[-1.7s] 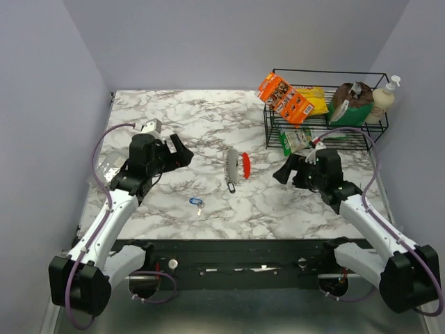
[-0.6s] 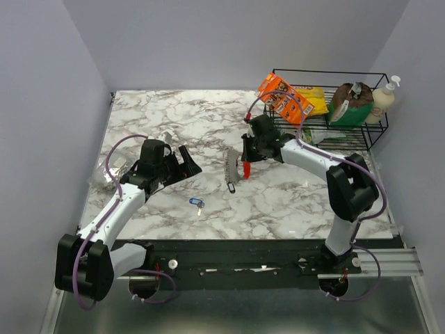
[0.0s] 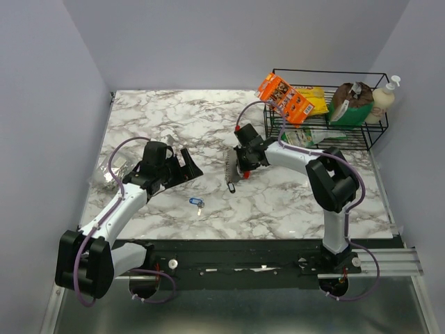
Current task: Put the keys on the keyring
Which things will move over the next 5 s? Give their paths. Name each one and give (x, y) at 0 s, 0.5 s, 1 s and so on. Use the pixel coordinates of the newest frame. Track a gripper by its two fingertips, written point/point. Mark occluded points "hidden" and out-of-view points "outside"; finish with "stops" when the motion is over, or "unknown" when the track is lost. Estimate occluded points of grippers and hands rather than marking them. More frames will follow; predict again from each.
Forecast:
metal keyring holder with red handle: (237, 166) (233, 177) (231, 184) (233, 184) (238, 187) (244, 193) (244, 193) (244, 193) (241, 199) stops
key with black tag: (231, 186) (220, 194) (213, 198) (213, 198) hidden hidden hidden (218, 186) stops
robot's left gripper: (184, 179)/(202, 173) (185, 182)/(202, 175) (186, 185)/(204, 180) (211, 196)/(229, 193) (227, 200)/(245, 195) (222, 193)/(242, 190) (210, 173)/(231, 171) (183, 161)/(203, 155) (180, 162)/(200, 156) (180, 164)/(200, 157) (183, 168)/(203, 163)
robot's right gripper: (241, 172)/(241, 172) (232, 190)/(232, 190) (231, 180)/(231, 180) (239, 179)/(239, 179) (246, 188)/(246, 188) (245, 196)/(245, 196) (238, 185)/(238, 185) (246, 193)/(246, 193) (241, 203)/(241, 203) (242, 192)/(242, 192) (258, 177)/(266, 177)

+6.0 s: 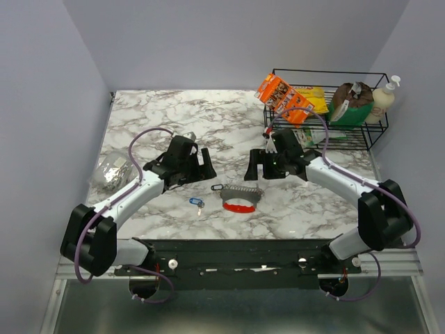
robot's left gripper: (196, 178)/(215, 174) (198, 180)/(217, 176) (195, 185)/(214, 181) (196, 185)/(215, 181) (212, 192)/(223, 190) (218, 193)/(224, 192) (220, 192)/(220, 192) (221, 198)/(221, 198) (212, 203)/(227, 202) (208, 192)/(226, 192) (208, 194)/(226, 194)
robot's right gripper: (245, 178)/(264, 177) (235, 176)/(248, 174) (226, 181)/(233, 180) (226, 183)/(231, 182) (226, 183)/(232, 182) (231, 185)/(237, 184) (234, 185)/(240, 184) (240, 188)/(245, 187) (244, 187)/(254, 186) (259, 187)/(269, 188) (259, 189)/(269, 189)

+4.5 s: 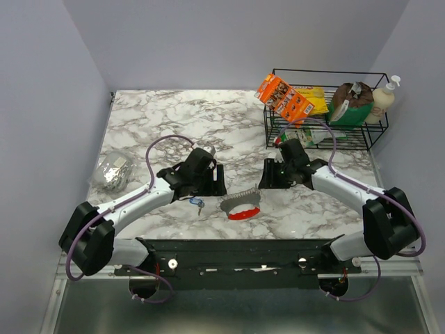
robot's left gripper: (208, 192)/(226, 192) (208, 194)/(226, 194) (214, 190)/(231, 191) (229, 184)/(243, 185) (230, 187)/(244, 188) (220, 194)/(234, 194) (236, 184)/(247, 186) (251, 185)/(256, 186) (253, 186)/(261, 187) (254, 189)/(256, 190) (254, 188)/(254, 188)

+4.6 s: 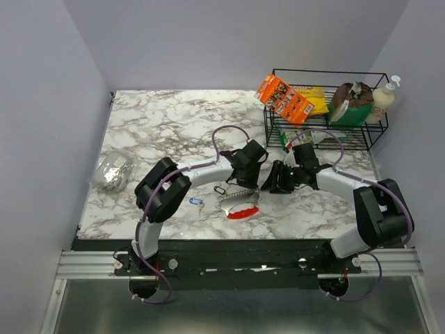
metal keyring holder with red handle: (240, 204) (237, 204) (236, 206) (233, 208) (226, 212) (222, 214) (222, 214) (222, 214) (222, 214) stops
robot's left gripper: (254, 188)/(255, 188) (253, 189)/(253, 189) (249, 192)/(249, 192) (249, 192)/(249, 192) (239, 196)/(239, 196) (230, 196)/(242, 199) (237, 192)/(247, 195) (242, 194)/(246, 198) (243, 198)/(245, 200) (243, 200)/(244, 200) (246, 201)/(246, 201)
robot's right gripper: (262, 188)/(270, 191) (262, 188)/(270, 191) (256, 185)/(262, 186) (254, 186)/(260, 187) (254, 188)/(260, 189) (255, 190)/(261, 191) (255, 191)/(262, 192) (256, 195)/(263, 196) (256, 195)/(263, 197) (256, 194)/(263, 196) (257, 191)/(263, 192)

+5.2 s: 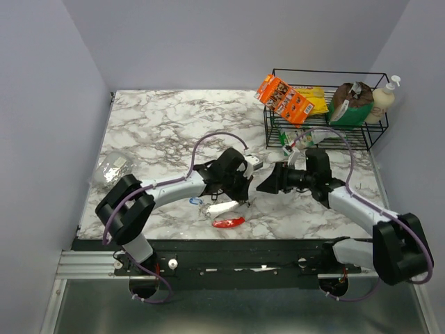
metal keyring holder with red handle: (227, 214) (239, 207) (238, 210) (257, 202) (242, 209) (259, 205) (258, 205) (251, 208) (253, 208) (249, 209) (248, 208)
key with black tag: (215, 196) (222, 200) (218, 198) (241, 202) (218, 210) (253, 203) (258, 203) (251, 207) (254, 205) (246, 203) (246, 202)
robot's left gripper: (248, 199)/(248, 199) (252, 190)/(252, 190) (255, 193)/(255, 193) (256, 186)/(256, 186) (252, 191)/(252, 191) stops
robot's right gripper: (257, 188)/(265, 186) (260, 188)/(266, 180) (259, 186)/(266, 181) (260, 186)/(264, 181) (261, 188)/(262, 181) (260, 191)/(260, 184) (255, 194)/(255, 188) stops

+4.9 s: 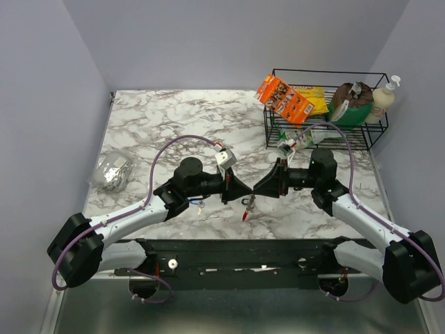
metal keyring holder with red handle: (248, 207) (248, 209) (249, 209) (251, 208) (254, 211) (254, 214) (258, 213) (260, 208) (253, 206) (252, 205) (257, 205)
key with black tag: (245, 202) (248, 204) (250, 208) (252, 211) (255, 215) (256, 216) (259, 215) (262, 210) (256, 207) (246, 202) (247, 202)
robot's left gripper: (252, 191)/(252, 191) (253, 191)/(253, 191) (245, 169)/(252, 184) (245, 182)/(248, 200) (252, 186)/(252, 200) (259, 188)/(258, 198) (261, 195)/(261, 200) (262, 199)/(262, 199) (254, 189)/(254, 189) stops
robot's right gripper: (253, 191)/(254, 187) (254, 191)/(254, 191) (255, 191)/(255, 191) (261, 195)/(261, 195) (265, 199)/(265, 199) (265, 199)/(265, 199) (265, 198)/(265, 198) (266, 202)/(261, 189) (265, 198)/(261, 180) (264, 196)/(260, 179) (255, 194)/(253, 185)

